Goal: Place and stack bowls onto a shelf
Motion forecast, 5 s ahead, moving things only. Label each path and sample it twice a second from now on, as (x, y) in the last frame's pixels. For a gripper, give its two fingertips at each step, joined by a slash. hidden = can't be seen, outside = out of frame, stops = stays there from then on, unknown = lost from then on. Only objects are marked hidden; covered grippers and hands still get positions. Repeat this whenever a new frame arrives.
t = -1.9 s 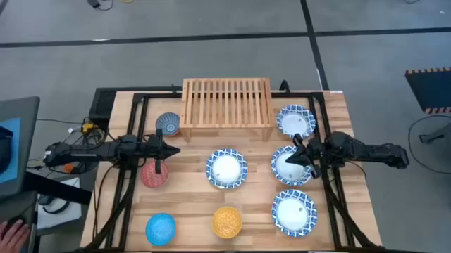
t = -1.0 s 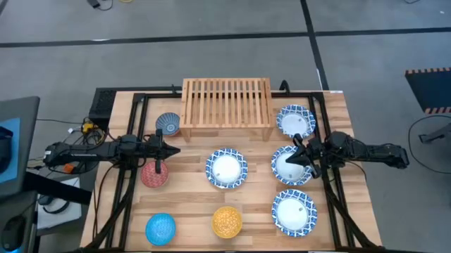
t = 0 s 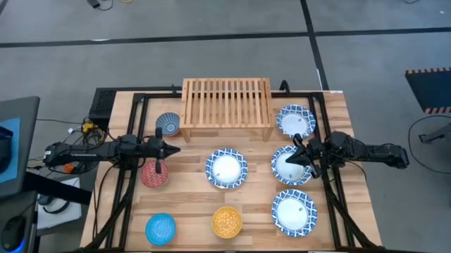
blue and white patterned dish: (226, 168) (226, 168) (226, 168) (226, 168) (226, 168) (226, 168) (226, 168) (225, 174) (227, 146) (226, 111) (221, 95)
robot's left gripper: (181, 150)/(181, 150) (181, 150)/(181, 150) (175, 130)/(175, 130) (174, 128)/(176, 130) (186, 146)/(189, 149) (199, 155)/(203, 158) (208, 161)/(214, 166) (216, 167)/(216, 168) (216, 143)/(216, 143) (207, 91)/(207, 91) (207, 92)/(208, 92)
robot's right gripper: (286, 162)/(286, 161) (284, 153)/(283, 152) (290, 120)/(290, 119) (299, 106)/(299, 106) (277, 110)/(278, 109) (277, 109)/(281, 105) (279, 116)/(285, 111) (279, 115)/(286, 110) (279, 115)/(285, 111) (278, 113)/(283, 110) (272, 115)/(278, 111)

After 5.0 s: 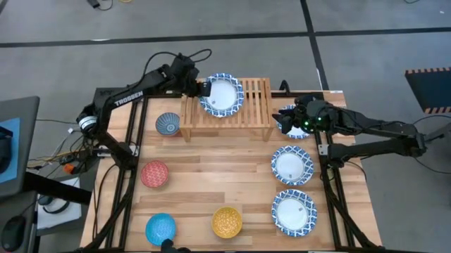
robot's left gripper: (207, 92)/(208, 92) (202, 88)/(209, 89) (181, 77)/(189, 80) (176, 90)/(184, 95) (175, 115)/(179, 119) (179, 125)/(182, 129) (181, 131)/(183, 136) (177, 132)/(180, 137) (179, 133)/(182, 138) (183, 130)/(186, 135) (184, 125)/(187, 129)
robot's right gripper: (272, 115)/(278, 111) (270, 112)/(276, 109) (270, 112)/(275, 109) (267, 109)/(272, 107) (261, 113)/(265, 113) (263, 127)/(266, 126) (264, 135)/(267, 135) (279, 152)/(281, 151) (287, 157)/(293, 156) (271, 141)/(278, 141) (251, 104)/(254, 104)

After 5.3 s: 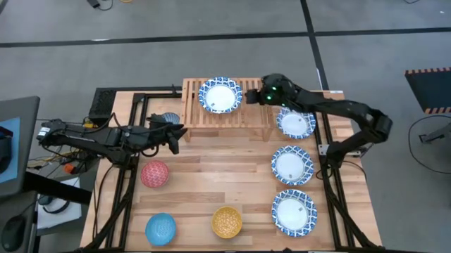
blue and white patterned dish: (220, 95) (202, 102) stops
blue and white patterned dish: (292, 165) (292, 165) (292, 165) (292, 165) (292, 165) (292, 165) (292, 165) (289, 165) (269, 147) (245, 124) (219, 100)
robot's left gripper: (185, 125)/(188, 128) (183, 125)/(186, 128) (179, 121)/(183, 124) (189, 116)/(193, 119) (187, 106)/(191, 109) (188, 109)/(191, 112) (186, 110)/(190, 113) (187, 113)/(190, 116) (188, 115)/(191, 119) (188, 115)/(191, 119) (182, 117)/(185, 121)
robot's right gripper: (245, 94)/(247, 94) (233, 97)/(235, 97) (275, 114)/(278, 113) (291, 145)/(298, 142) (301, 161)/(308, 156) (298, 150)/(307, 146) (298, 154)/(305, 148) (298, 154)/(299, 152) (296, 164)/(297, 163) (270, 138)/(271, 138) (235, 87)/(236, 87)

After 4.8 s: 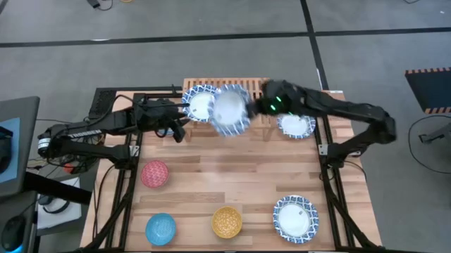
blue and white patterned dish: (230, 110) (204, 86) (204, 97) (204, 98) (206, 102) (206, 101) stops
robot's left gripper: (187, 115)/(190, 119) (178, 119)/(181, 123) (176, 118)/(180, 122) (177, 118)/(180, 122) (178, 118)/(182, 122) (183, 119)/(186, 123) (193, 114)/(196, 118) (185, 112)/(188, 116) (184, 121)/(188, 123) (194, 129)/(198, 131) (195, 130)/(199, 132)
robot's right gripper: (245, 104)/(246, 104) (221, 86)/(221, 86) (218, 88)/(224, 87) (218, 89)/(225, 87) (217, 83)/(222, 81) (219, 95)/(222, 93) (228, 91)/(231, 89) (266, 117)/(269, 114) (282, 136)/(285, 133) (289, 148)/(293, 141) (285, 146)/(289, 138)

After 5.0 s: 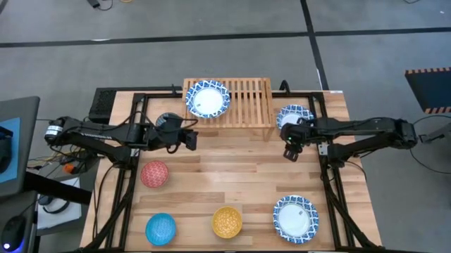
blue and white patterned dish: (295, 219) (295, 219) (295, 219) (295, 219) (292, 216) (253, 171) (242, 157) (235, 143) (216, 109) (204, 93) (206, 96)
robot's left gripper: (195, 130)/(199, 132) (197, 135)/(200, 138) (213, 159)/(216, 162) (223, 168)/(225, 171) (225, 168)/(227, 171) (230, 158)/(233, 164) (228, 153)/(231, 155) (227, 149)/(227, 150) (189, 97)/(189, 97) (190, 97)/(192, 96) (181, 87)/(190, 89)
robot's right gripper: (285, 146)/(289, 138) (278, 151)/(283, 145) (287, 185)/(290, 179) (296, 203)/(296, 195) (293, 199)/(293, 198) (264, 160)/(265, 160) (256, 146)/(257, 146) (254, 145)/(256, 140) (260, 121)/(263, 113) (255, 125)/(260, 119) (272, 125)/(280, 118)

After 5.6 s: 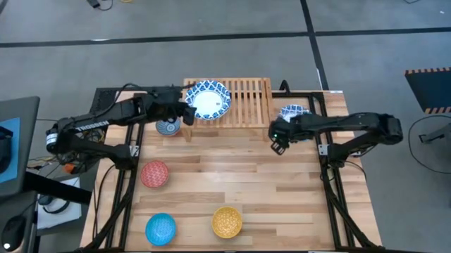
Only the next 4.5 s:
blue and white patterned dish: (208, 100) (208, 100) (208, 100) (208, 100) (203, 101) (190, 101) stops
blue and white patterned dish: (208, 98) (208, 98) (208, 98) (208, 99) (203, 99) (190, 100) stops
blue and white patterned dish: (208, 100) (208, 100) (208, 100) (208, 100) (203, 100) (190, 100) stops
blue and white patterned dish: (295, 122) (295, 122) (295, 123) (293, 128) (281, 143) (253, 136) (244, 133) (239, 131) (238, 131) (218, 111)
slatted wooden shelf: (227, 105) (227, 105) (227, 105) (227, 105) (223, 106) (212, 107) stops
robot's left gripper: (190, 104)/(197, 108) (191, 108)/(198, 113) (191, 108)/(198, 113) (193, 111)/(200, 116) (196, 119)/(203, 123) (201, 121)/(206, 126) (214, 120)/(218, 124) (220, 126)/(225, 129) (222, 127)/(222, 127) (204, 104)/(204, 104)
robot's right gripper: (281, 139)/(287, 132) (286, 137)/(292, 130) (287, 140)/(292, 133) (288, 144)/(288, 144) (277, 160)/(277, 160) (261, 153)/(261, 153) (257, 147)/(257, 146) (252, 143)/(252, 143) (250, 145)/(249, 142) (249, 136)/(253, 124)

